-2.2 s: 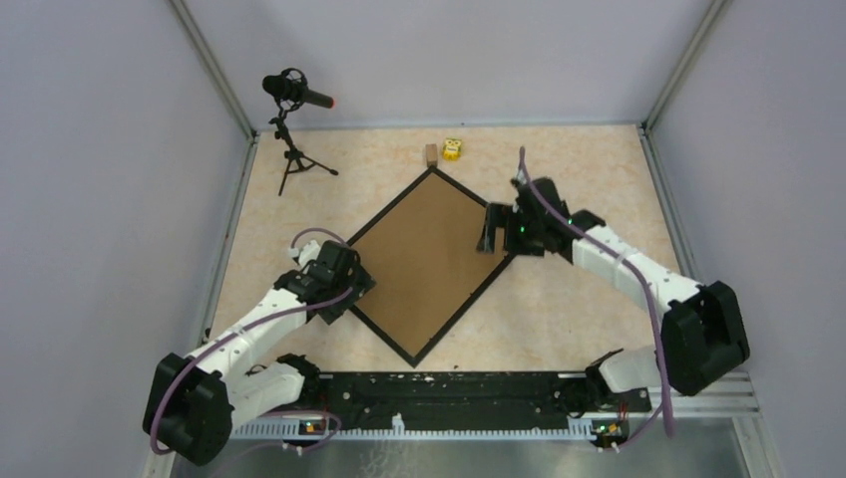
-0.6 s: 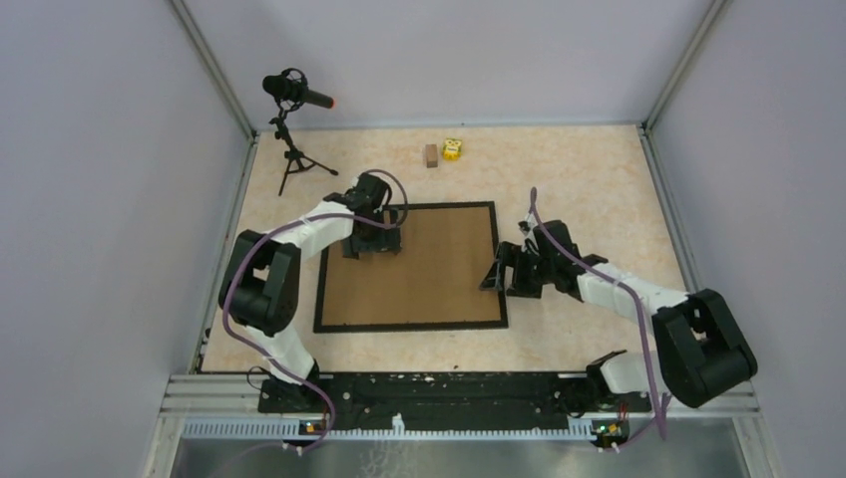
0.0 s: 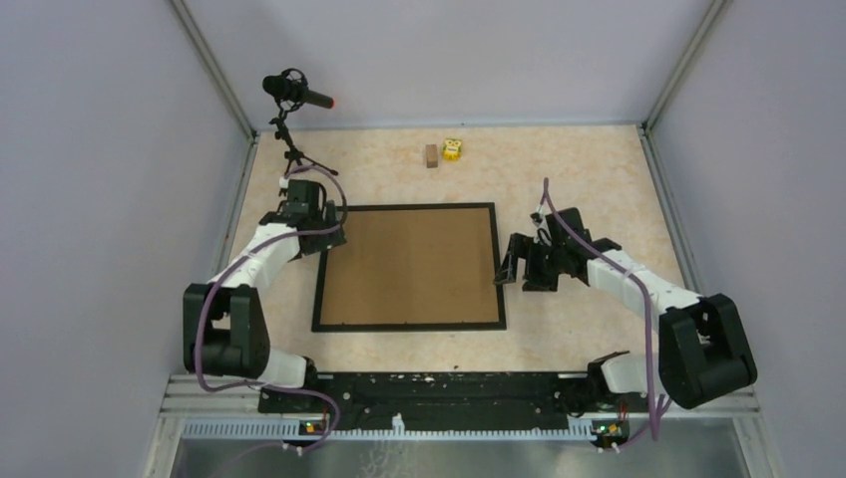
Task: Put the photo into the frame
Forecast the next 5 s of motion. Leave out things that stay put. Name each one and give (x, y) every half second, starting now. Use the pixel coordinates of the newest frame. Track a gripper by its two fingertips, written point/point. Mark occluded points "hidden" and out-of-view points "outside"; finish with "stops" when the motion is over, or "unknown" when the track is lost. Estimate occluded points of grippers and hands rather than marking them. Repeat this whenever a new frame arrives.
black picture frame with brown backing: (410, 265) (416, 265) (419, 265) (419, 265) (419, 265) (420, 265) stops
robot's left gripper: (302, 254)/(336, 242) (326, 266)/(348, 255) (331, 264)/(352, 254) stops
robot's right gripper: (496, 280)/(522, 286) (500, 288)/(516, 292) (510, 293)/(516, 294) (508, 295)/(513, 296) (507, 297)/(512, 298) (504, 296)/(522, 296) (505, 243)/(526, 247) (518, 228)/(524, 229) (511, 232)/(517, 234) (510, 233)/(516, 235) (499, 230)/(508, 232)

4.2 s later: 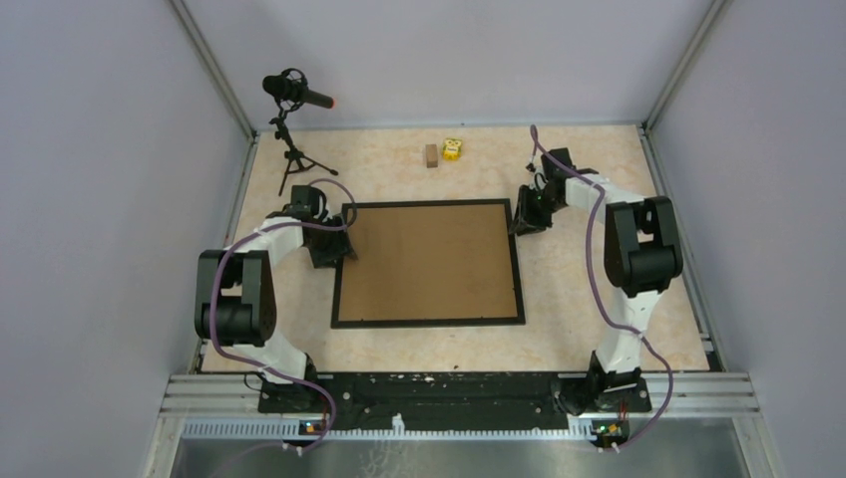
black picture frame with brown backing: (428, 263) (427, 265) (425, 268) (428, 269) (434, 263) (435, 264) (438, 265) (442, 262) (449, 251) stops
robot's left gripper: (339, 265)/(357, 257) (339, 265)/(356, 258) (336, 266)/(354, 259) (345, 252)/(367, 245) (388, 210)/(421, 207) (360, 295)/(393, 281) (381, 315)/(407, 297) (376, 284)/(406, 273) (363, 268)/(387, 264) (371, 269)/(380, 268) (377, 269)/(382, 268)
robot's right gripper: (511, 233)/(517, 234) (507, 235)/(513, 237) (486, 229)/(507, 232) (499, 271)/(519, 276) (491, 290)/(517, 298) (488, 215)/(520, 221) (488, 247)/(517, 251) (491, 295)/(519, 299) (510, 287)/(526, 291) (514, 293)/(523, 295) (517, 293)/(523, 295)

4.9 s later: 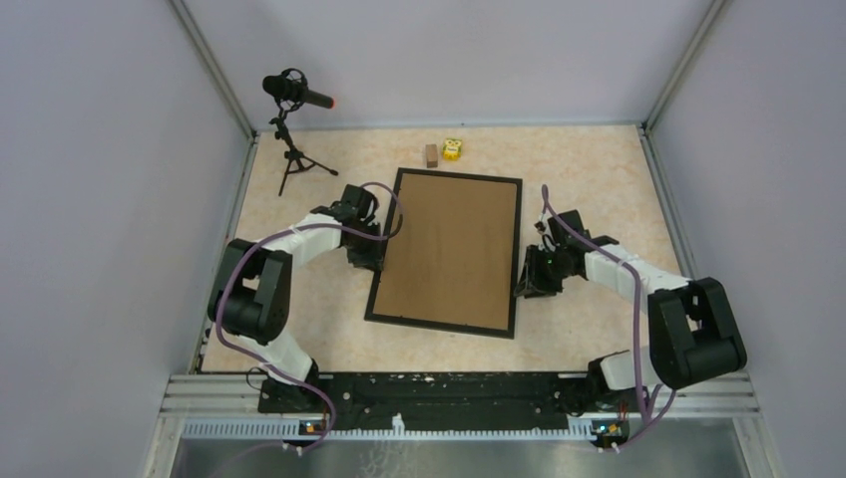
robot's right gripper: (516, 293)/(524, 294) (513, 290)/(519, 291) (511, 289)/(517, 291) (506, 290)/(516, 291) (485, 280)/(518, 282) (516, 237)/(540, 243) (519, 243)/(524, 245) (519, 244)/(523, 246) (515, 242)/(519, 244) (509, 240)/(513, 241) (493, 233)/(514, 237)

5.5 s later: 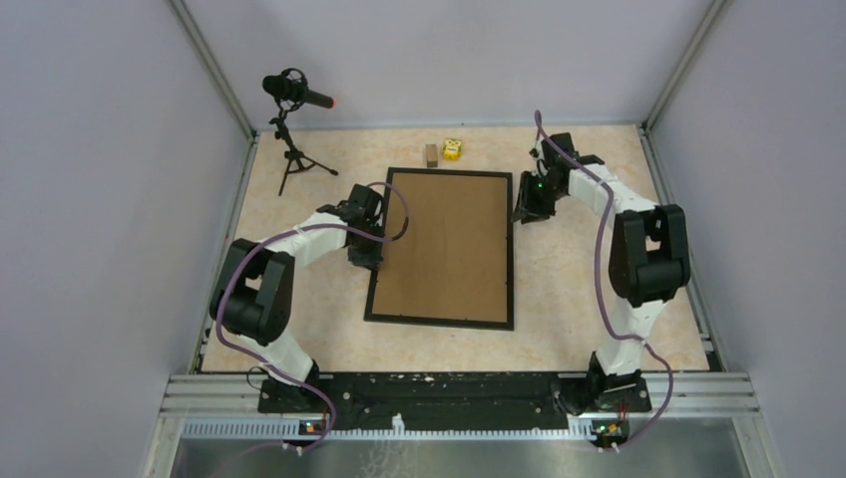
robot's left gripper: (375, 269)/(378, 269) (375, 269)/(378, 269) (375, 269)/(378, 269) (375, 269)/(378, 269) (375, 268)/(378, 269) (375, 268)/(378, 269) (375, 268)/(378, 269) (375, 268)/(378, 268) (374, 268)/(377, 268) (354, 271)/(385, 273) (395, 327)/(427, 316)
robot's right gripper: (513, 220)/(520, 221) (510, 240)/(515, 241) (507, 240)/(513, 241) (506, 240)/(518, 241) (494, 232)/(513, 233) (514, 190)/(524, 192) (510, 204)/(516, 205) (507, 199)/(512, 201) (504, 200)/(511, 201) (492, 201)/(510, 203) (512, 223)/(513, 223)

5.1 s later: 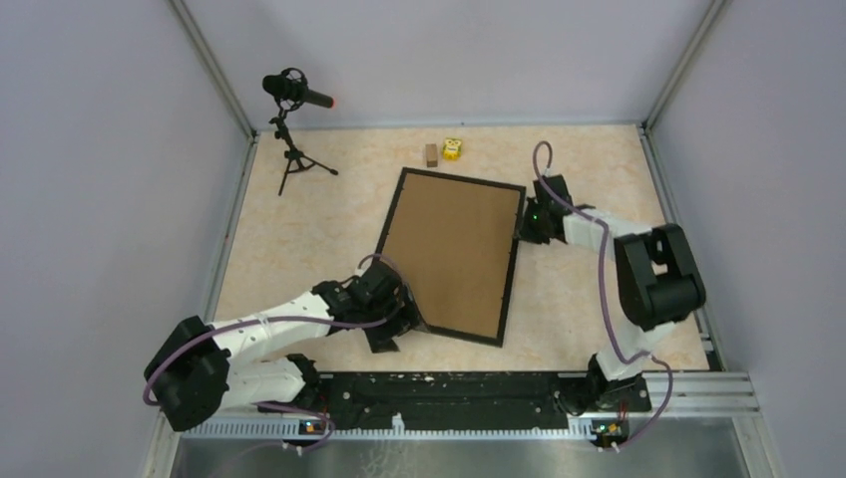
black picture frame with brown backing: (448, 255) (451, 261) (454, 249) (449, 251) (438, 270) stops
robot's left gripper: (400, 347)/(428, 329) (401, 328)/(411, 318) (386, 298)/(391, 295) (369, 290)/(374, 287) (342, 273)/(350, 269) stops
robot's right gripper: (518, 239)/(519, 239) (508, 264)/(539, 272) (501, 183)/(533, 185) (508, 220)/(532, 224) (527, 285)/(542, 290) (533, 283)/(541, 285) (526, 285)/(533, 286) (518, 285)/(528, 286) (515, 244)/(530, 247) (516, 238)/(520, 239) (516, 234)/(520, 235)

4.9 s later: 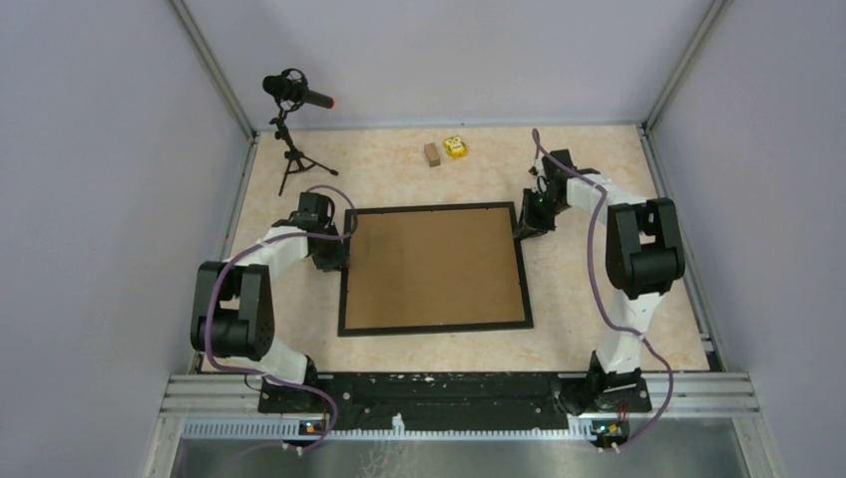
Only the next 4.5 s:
robot's right gripper: (517, 237)/(520, 237) (511, 226)/(517, 227) (511, 223)/(525, 224) (521, 208)/(528, 210) (513, 214)/(518, 216) (511, 209)/(516, 211) (509, 213)/(514, 214) (507, 215)/(511, 216) (505, 216)/(510, 217) (493, 214)/(509, 214)

